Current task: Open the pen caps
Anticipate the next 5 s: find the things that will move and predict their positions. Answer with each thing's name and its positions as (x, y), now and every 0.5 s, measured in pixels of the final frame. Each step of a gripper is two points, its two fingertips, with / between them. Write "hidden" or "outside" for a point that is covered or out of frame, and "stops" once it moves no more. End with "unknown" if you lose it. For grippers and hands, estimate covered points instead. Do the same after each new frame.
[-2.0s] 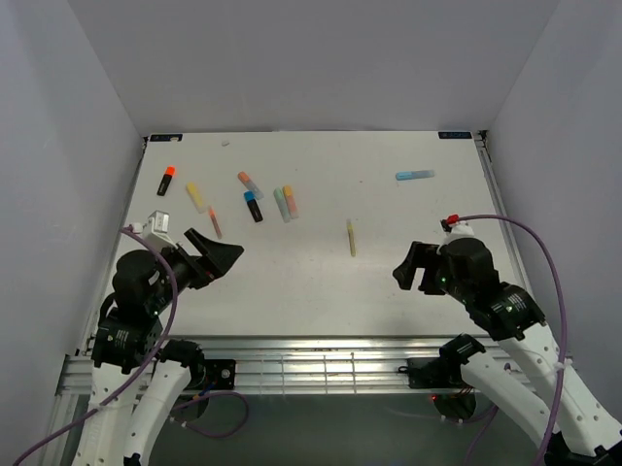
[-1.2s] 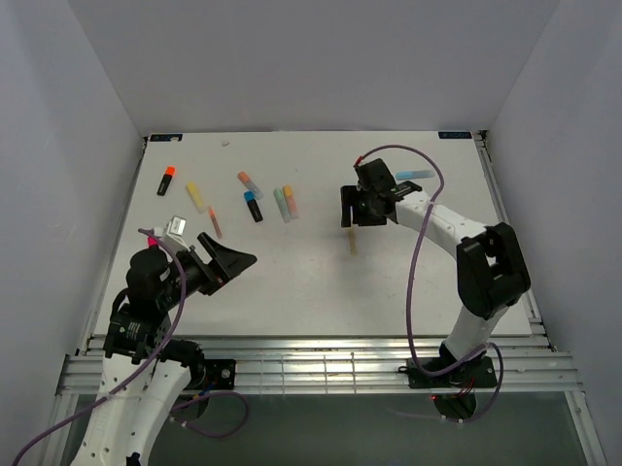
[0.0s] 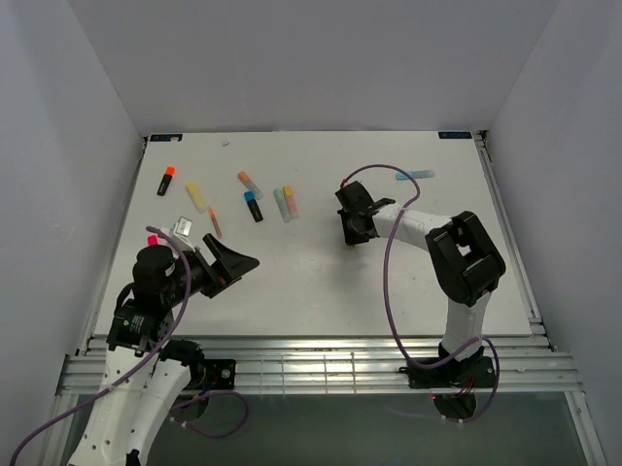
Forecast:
thin yellow pen: hidden (336, 241) (322, 274) (313, 284) (310, 284) (311, 282) (313, 280) (311, 299) (329, 280) (346, 256) (350, 240)
small translucent yellow cap: hidden (330, 224) (314, 255) (305, 265) (301, 265) (302, 263) (306, 260) (300, 233) (301, 240) (311, 269) (311, 275)
robot's left gripper: (241, 274)/(258, 261) (257, 264)/(269, 254) (289, 263)/(299, 256) (296, 265)/(306, 259) (301, 266)/(308, 262) (307, 263)/(307, 263) (313, 257)/(313, 257) (299, 224)/(299, 224) (301, 236)/(301, 236) (315, 265)/(315, 265) (310, 276)/(310, 276)
robot's right gripper: (351, 242)/(352, 242) (341, 245)/(342, 245) (325, 290)/(326, 290) (315, 291)/(316, 291) (311, 291)/(312, 290) (310, 292)/(311, 292) (318, 286)/(319, 286) (314, 311)/(315, 311) (335, 284)/(336, 283) (346, 264)/(348, 264) (351, 244)/(353, 244)

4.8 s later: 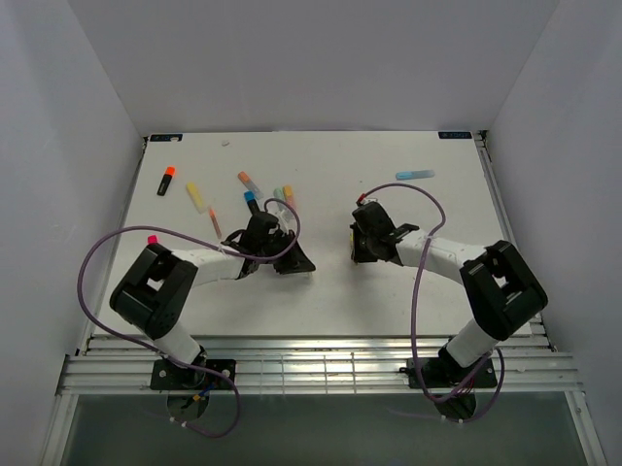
thin yellow pen: (353, 246) (345, 228) (338, 230) (335, 231) (335, 231) (336, 230) (337, 228) (335, 235) (332, 240) stops
small translucent yellow cap: (311, 272) (312, 281) (330, 287) (337, 289) (338, 288) (330, 286) (316, 283) (309, 265) (304, 252) stops
robot's left gripper: (314, 268)/(314, 268) (316, 277)/(316, 277) (335, 287)/(335, 287) (343, 284)/(343, 284) (342, 285)/(342, 285) (339, 282)/(340, 282) (319, 280)/(320, 280) (306, 256)/(307, 256) (302, 250)/(302, 250) (298, 251)/(306, 249) (297, 250)/(311, 247)
robot's right gripper: (354, 256)/(355, 256) (343, 236)/(344, 236) (336, 239)/(338, 239) (330, 239)/(336, 239) (322, 237)/(340, 239) (325, 239)/(347, 241) (334, 238)/(343, 238) (336, 241)/(337, 241) (333, 247)/(335, 247) (329, 247)/(335, 247) (328, 247)/(335, 247)

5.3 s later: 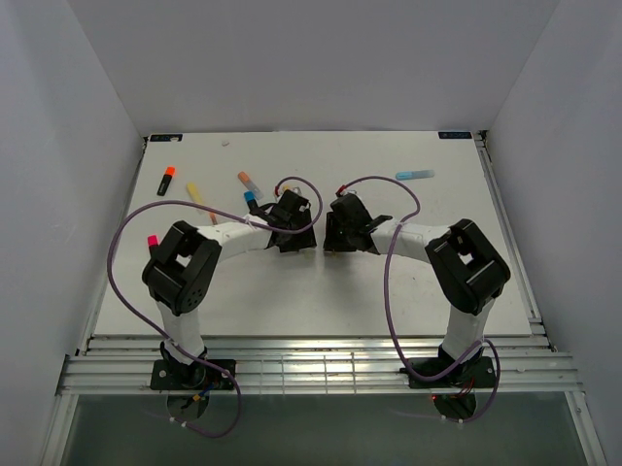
light blue highlighter: (418, 175) (418, 175) (418, 175) hidden (418, 175) (418, 175) (411, 188) (404, 202) (369, 235) (351, 249) (346, 250)
light blue cap: (403, 176) (403, 176) (403, 176) (403, 176) (404, 176) (404, 176) (401, 195) (398, 215) (368, 249) (350, 265) (345, 267)
robot's left gripper: (296, 249)/(313, 246) (268, 254)/(293, 249) (267, 220)/(293, 213) (274, 229)/(299, 224) (278, 233)/(302, 228) (281, 234)/(304, 230) (280, 235)/(303, 231) (282, 238)/(304, 235) (317, 264)/(329, 264) (336, 284)/(351, 283) (341, 275)/(356, 273)
robot's right gripper: (325, 247)/(335, 247) (330, 247)/(354, 247) (385, 163)/(409, 170) (398, 174)/(419, 186) (402, 168)/(422, 182) (405, 166)/(424, 181) (411, 174)/(420, 180) (408, 192)/(413, 195) (364, 237)/(369, 239) (347, 250)/(352, 252) (342, 256)/(348, 258)

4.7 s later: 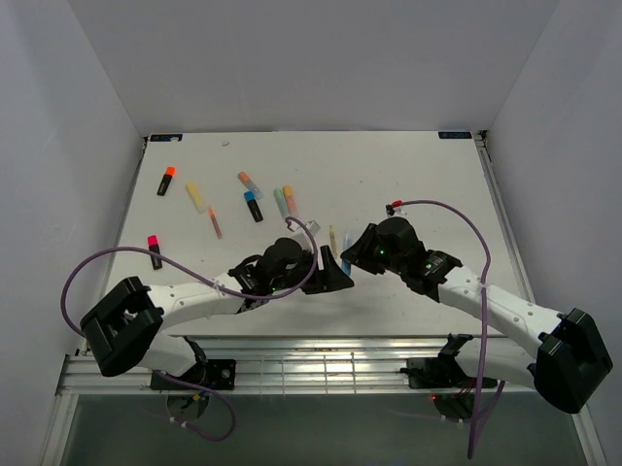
light blue highlighter: (347, 250) (345, 250) (343, 250) (341, 253) (341, 253) (341, 253) (349, 234) (369, 191) (360, 220) (352, 247) (350, 244)
light blue cap: (346, 267) (343, 267) (341, 267) (338, 269) (338, 270) (337, 269) (334, 270) (329, 276) hidden hidden (296, 264)
robot's left gripper: (337, 285)/(353, 283) (344, 274)/(356, 273) (350, 274)/(354, 273) (341, 278)/(345, 278) (339, 280)/(343, 280) (340, 278)/(345, 278) (337, 272)/(342, 272) (328, 282)/(332, 283) (290, 269)/(295, 268) (289, 266)/(295, 265) (288, 264)/(300, 262)
robot's right gripper: (343, 255)/(349, 257) (343, 255)/(349, 257) (344, 256)/(350, 258) (343, 250)/(360, 255) (335, 251)/(347, 254) (329, 254)/(337, 256) (330, 246)/(336, 248) (359, 175)/(365, 179) (350, 235)/(357, 235) (347, 249)/(354, 249) (344, 244)/(352, 244)

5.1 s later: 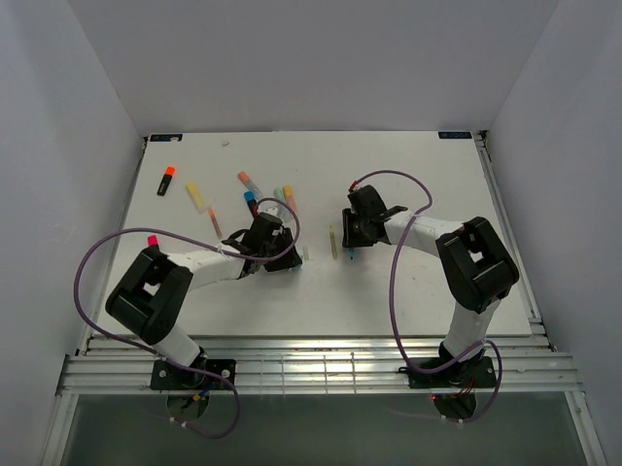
pale green highlighter: (283, 207) (283, 207) (283, 207) (283, 207) (283, 207) (283, 208) (282, 210) (288, 214) (293, 215) stops
pale green cap: (278, 195) (278, 195) (278, 195) hidden hidden hidden hidden (288, 201) stops
pastel orange highlighter: (291, 201) (291, 201) (291, 201) (291, 201) (296, 200) (303, 197) stops
robot's left gripper: (288, 264)/(300, 262) (277, 264)/(295, 260) (270, 198)/(290, 192) (275, 200)/(290, 196) (279, 205)/(288, 202) (280, 204)/(286, 202) (279, 208)/(285, 206) (285, 208)/(291, 206) (292, 215)/(298, 212) (291, 217)/(296, 214) (286, 218)/(294, 212)
robot's right gripper: (344, 244)/(352, 244) (338, 243)/(354, 242) (338, 231)/(367, 228) (352, 234)/(380, 231) (355, 238)/(383, 235) (356, 237)/(384, 235) (355, 238)/(383, 237) (325, 238)/(349, 236) (291, 235)/(313, 231) (290, 233)/(306, 231) (292, 233)/(295, 232)

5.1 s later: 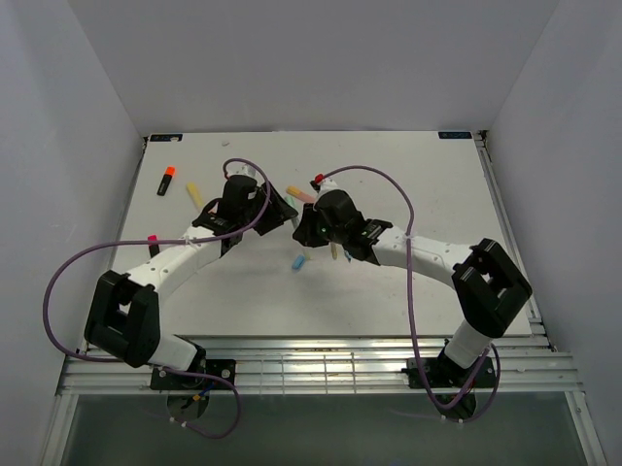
pale green highlighter: (295, 218) (299, 227) (298, 229) (308, 240) (317, 250) (334, 254) (367, 235) (362, 241) (356, 245) (355, 248) (355, 250)
pale green cap: (290, 204) (293, 213) (292, 215) hidden hidden hidden (283, 249) (286, 262) (288, 265) (291, 264) (292, 261)
robot's left gripper: (283, 221)/(297, 212) (283, 217)/(298, 208) (289, 216)/(301, 210) (294, 216)/(301, 213) (303, 223)/(310, 220) (280, 206)/(286, 203) (279, 252)/(286, 250) (287, 260)/(293, 259) (286, 265)/(293, 264) (282, 264)/(298, 261) (274, 253)/(294, 249)
robot's right gripper: (295, 235)/(298, 234) (300, 244)/(303, 244) (297, 246)/(300, 245) (298, 248)/(302, 247) (316, 265)/(320, 264) (338, 265)/(342, 264) (366, 251)/(369, 251) (360, 255)/(364, 256) (357, 258)/(361, 258) (356, 259)/(361, 259) (352, 256)/(370, 257)

